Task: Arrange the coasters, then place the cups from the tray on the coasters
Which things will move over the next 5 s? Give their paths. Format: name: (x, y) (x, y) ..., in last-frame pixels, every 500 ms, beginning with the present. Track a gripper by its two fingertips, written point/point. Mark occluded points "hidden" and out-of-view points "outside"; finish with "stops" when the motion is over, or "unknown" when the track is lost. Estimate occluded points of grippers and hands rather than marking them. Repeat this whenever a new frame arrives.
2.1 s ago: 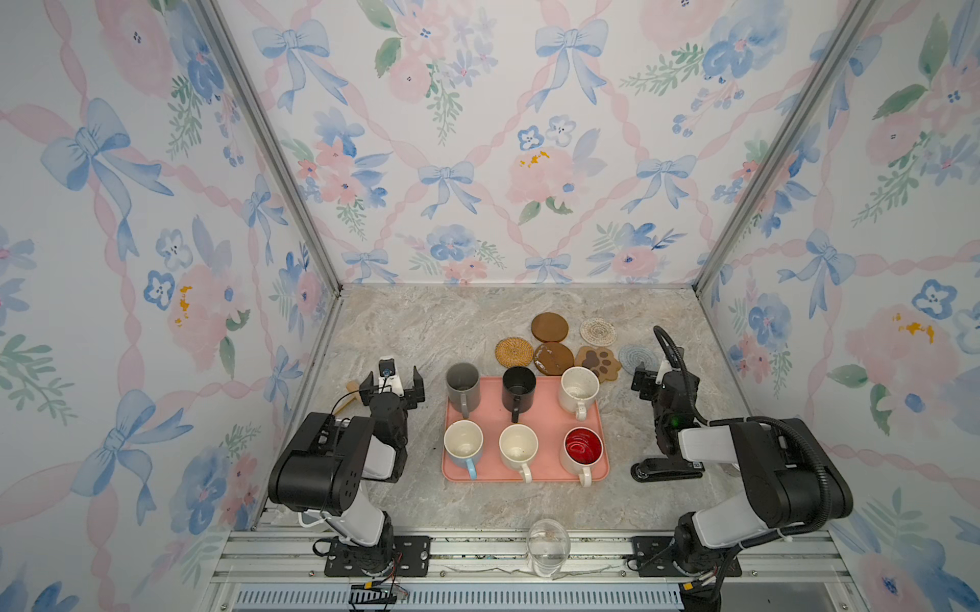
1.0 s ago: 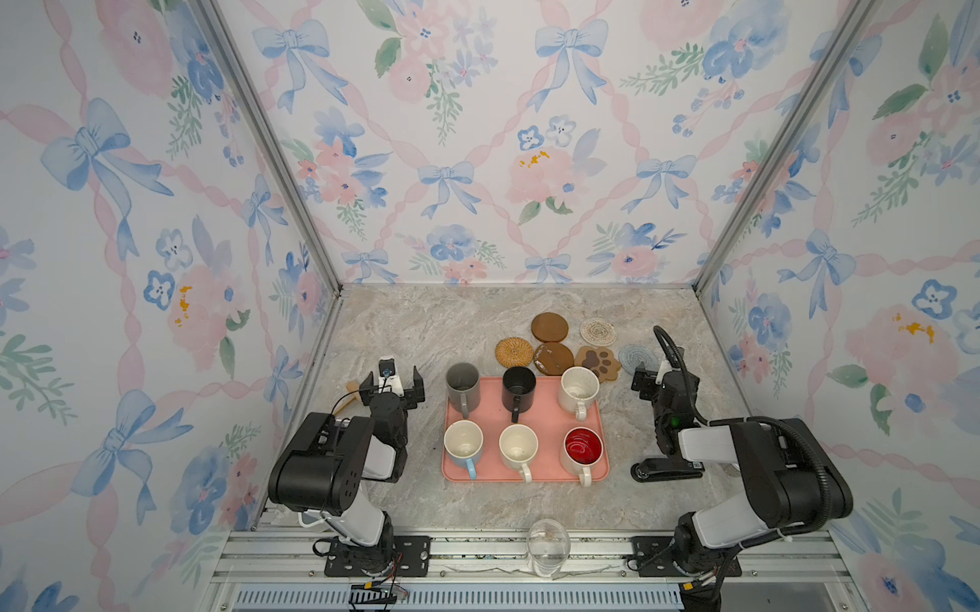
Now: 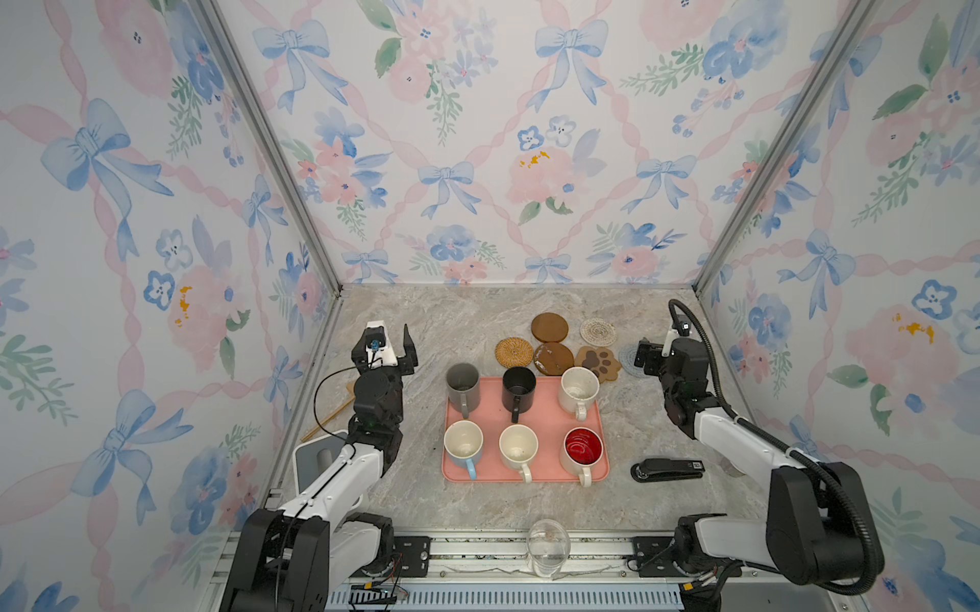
tan woven coaster: (514, 352) (514, 352) (514, 352) (514, 352) (514, 352) (514, 352) (503, 350) (479, 348) (460, 350) (444, 350) (436, 350)
robot's left gripper: (370, 331)/(405, 328) (436, 278)/(464, 284) (508, 307)/(508, 307) (523, 330)/(523, 330) (515, 341)/(515, 341) (511, 344)/(512, 344) (500, 341)/(500, 341) (474, 339)/(474, 339) (454, 343)/(454, 343) (437, 343)/(437, 343) (428, 343)/(429, 343)
robot's right gripper: (643, 340)/(684, 345) (635, 324)/(669, 327) (626, 339)/(646, 342) (624, 348)/(643, 350) (621, 355)/(638, 357) (620, 357)/(636, 359) (620, 357)/(634, 359) stops

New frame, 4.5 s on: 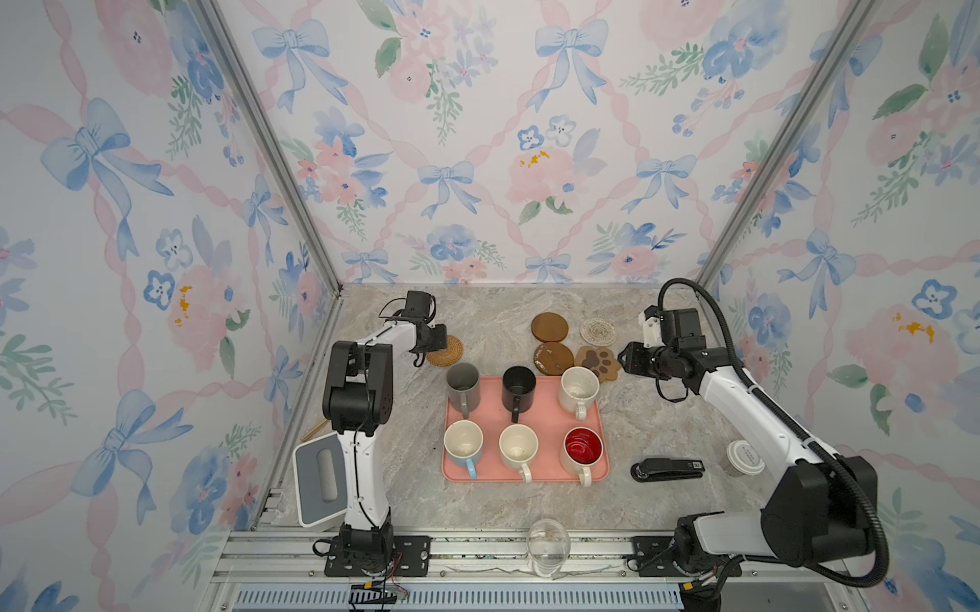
scuffed dark brown round coaster: (553, 360) (553, 360) (553, 360) (553, 360) (553, 360) (553, 360) (547, 359) (534, 358) (519, 359) (503, 360) (492, 360)
robot's left gripper: (437, 343)/(438, 343) (428, 343)/(429, 343) (423, 343)/(423, 343) (451, 321)/(451, 321) (474, 320)/(475, 320) (478, 331)/(478, 331) (476, 337)/(477, 338) (473, 338)/(474, 338) (470, 340)/(471, 340) (468, 347)/(469, 348) (465, 348)/(466, 348)
robot's right gripper: (617, 358)/(629, 360) (616, 360)/(628, 362) (614, 352)/(626, 354) (601, 329)/(601, 329) (586, 347)/(586, 347) (583, 356)/(583, 356) (570, 360)/(571, 360) (556, 360)/(556, 360) (537, 358)/(537, 358) (525, 359)/(526, 359) (511, 360)/(511, 360)

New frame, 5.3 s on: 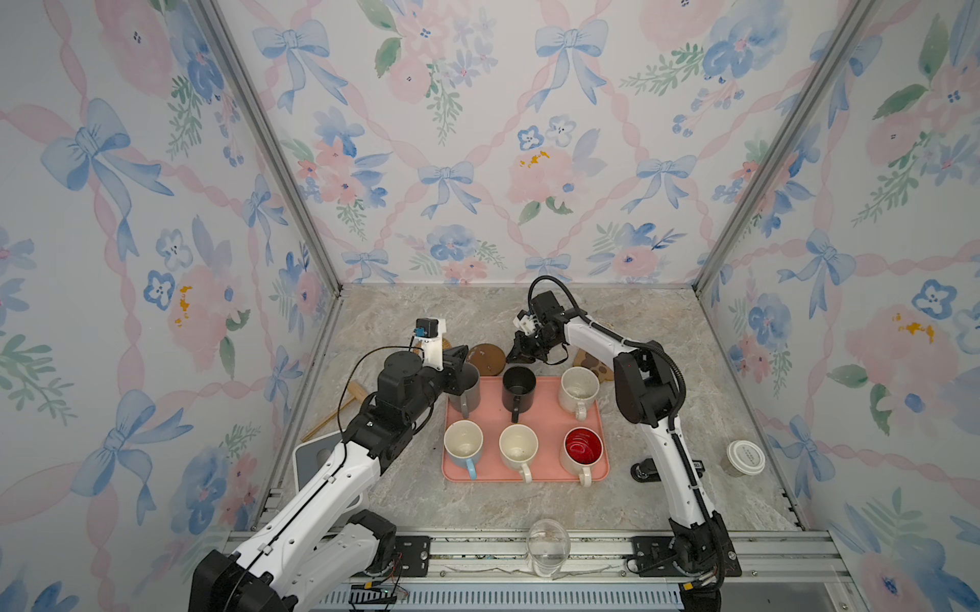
robot's left gripper: (465, 349)/(466, 349) (465, 350)/(465, 350) (457, 350)/(457, 350) (424, 321)/(424, 321) (429, 331)/(430, 330) (437, 343)/(437, 343) (440, 346)/(440, 346) (438, 350)/(439, 350) (438, 353)/(439, 353) (440, 350)/(440, 350) (446, 321)/(447, 321)
robot's right gripper: (506, 360)/(506, 361) (499, 359)/(499, 359) (496, 355)/(497, 355) (521, 326)/(521, 327) (534, 322)/(534, 322) (536, 331)/(537, 331) (536, 330)/(536, 330) (533, 329)/(533, 329) (532, 329)/(533, 329) (534, 329)/(535, 329) (548, 303)/(548, 304)

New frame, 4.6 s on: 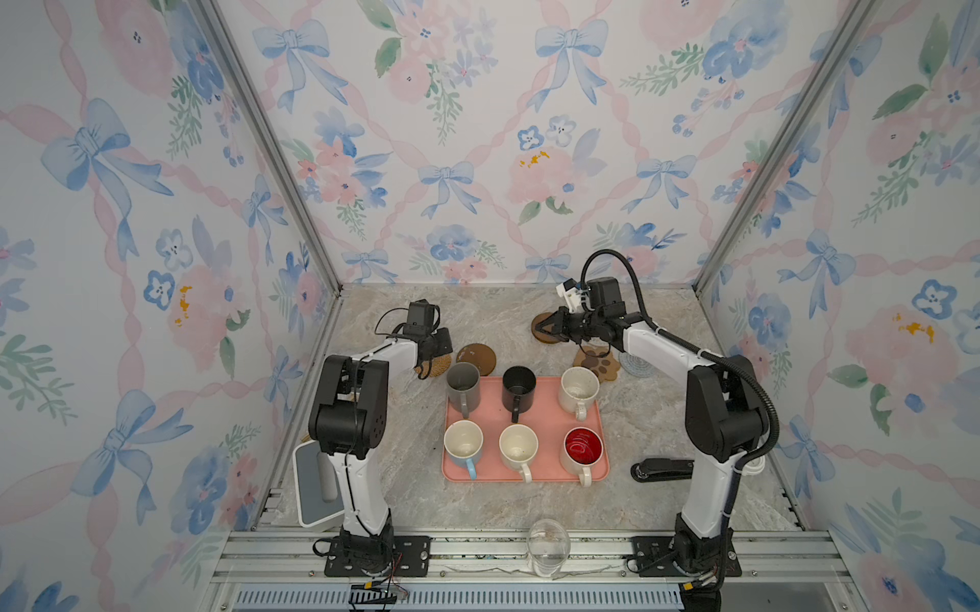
brown round wooden coaster: (550, 327) (550, 327) (550, 327) (550, 327) (550, 327) (546, 332) (538, 344) (533, 352) (524, 360) (516, 360) (511, 360)
robot's left gripper: (442, 344)/(442, 344) (443, 317)/(444, 316) (439, 332)/(440, 332) (449, 347)/(449, 347) (447, 353)/(447, 353) (450, 363)/(450, 363) (447, 373)/(447, 373) stops
robot's right gripper: (536, 327)/(537, 327) (549, 306)/(549, 307) (551, 304)/(551, 304) (555, 300)/(556, 300) (559, 310)/(559, 310) (553, 315)/(554, 316) (545, 327)/(545, 328) (543, 339)/(543, 339) (538, 348)/(538, 348) (536, 356)/(537, 356) (530, 360)/(530, 360)

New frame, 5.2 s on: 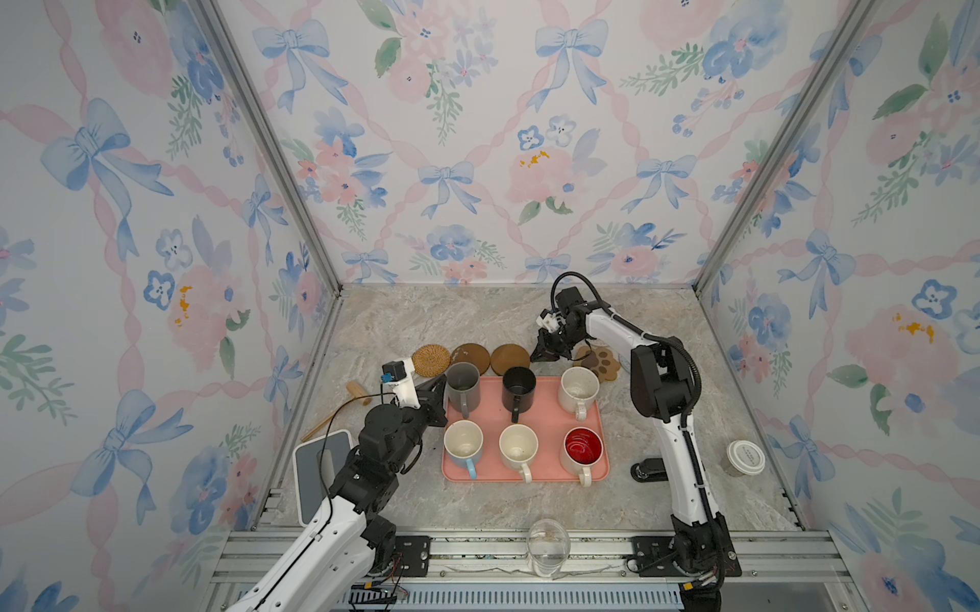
paw-shaped coaster: (597, 363) (597, 363) (597, 363) (597, 363) (597, 363) (597, 363) (590, 362) (577, 358) (564, 354) (556, 353) (551, 353)
robot's right gripper: (530, 360)/(530, 360) (544, 346)/(544, 346) (598, 344)/(599, 344) (619, 364)/(623, 366) (617, 363)/(626, 368) (612, 367)/(621, 372) (605, 366)/(613, 371) (593, 358)/(600, 362) (577, 352)/(584, 356) (570, 354)/(576, 356) (564, 355)/(571, 357)

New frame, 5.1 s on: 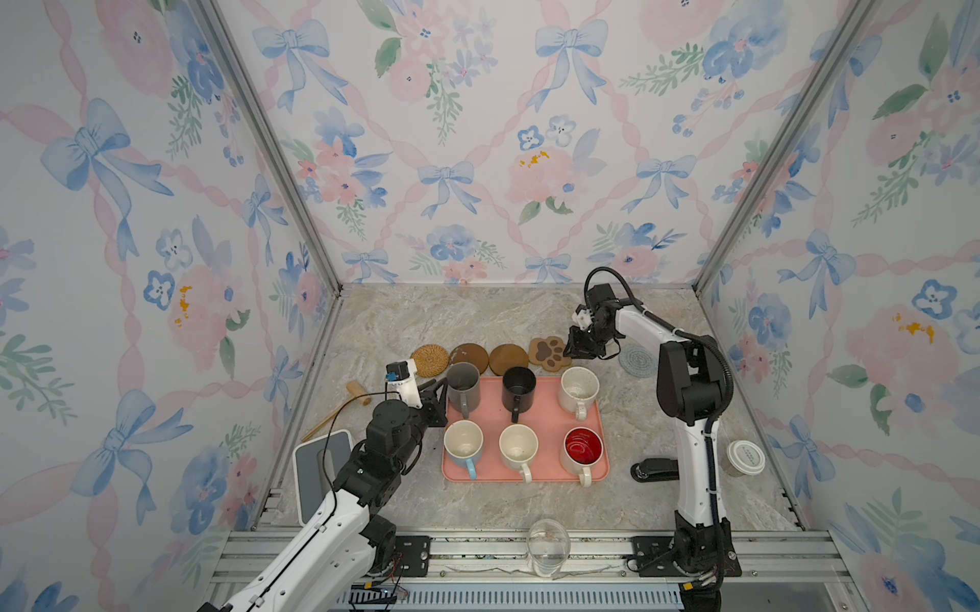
cream woven coaster: hidden hidden (597, 330) (597, 330) (597, 332) (596, 338) (597, 349) (593, 354) stops
robot's right gripper: (563, 355)/(570, 357) (568, 359)/(578, 361) (596, 348)/(605, 351) (604, 316)/(606, 317) (597, 328)/(600, 329) (597, 336)/(600, 337) (597, 348)/(600, 349) (592, 353)/(596, 353) stops

